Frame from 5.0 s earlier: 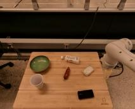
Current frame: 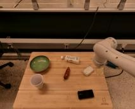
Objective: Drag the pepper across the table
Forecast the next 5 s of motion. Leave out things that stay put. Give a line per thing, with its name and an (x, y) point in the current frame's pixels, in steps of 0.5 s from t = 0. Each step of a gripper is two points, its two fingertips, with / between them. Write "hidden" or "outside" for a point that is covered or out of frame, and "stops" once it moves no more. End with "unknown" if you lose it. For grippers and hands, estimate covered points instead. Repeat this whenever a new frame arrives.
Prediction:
robot's right gripper: (97, 77)/(91, 63) (96, 77)/(89, 63) (95, 76)/(87, 63) (94, 76)/(86, 63) (92, 76)/(84, 63) (91, 75)/(82, 63) (90, 75)/(80, 63) (88, 74)/(78, 63) (86, 74)/(76, 63) (85, 74)/(75, 63) (83, 74)/(72, 64)

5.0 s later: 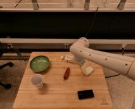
robot's right gripper: (83, 74)/(72, 64) (81, 74)/(70, 64) (79, 74)/(68, 65) (77, 74)/(66, 66) (76, 74)/(64, 67) (75, 74)/(63, 68) (74, 75)/(62, 70) (73, 76)/(61, 71) (73, 76)/(61, 71) stops

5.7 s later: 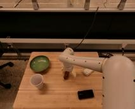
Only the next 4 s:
red chili pepper: (67, 73) (66, 74) (66, 74) (65, 74) (64, 74) (64, 74) (63, 75) (62, 75) (62, 75)
robot's right gripper: (73, 78)/(62, 73) (69, 77)/(65, 76) (67, 76)/(66, 76) (66, 76)/(65, 76) (64, 76)/(63, 76) (63, 76)/(62, 76) (62, 77)/(61, 77) (62, 77)/(61, 77) (61, 77)/(60, 77)

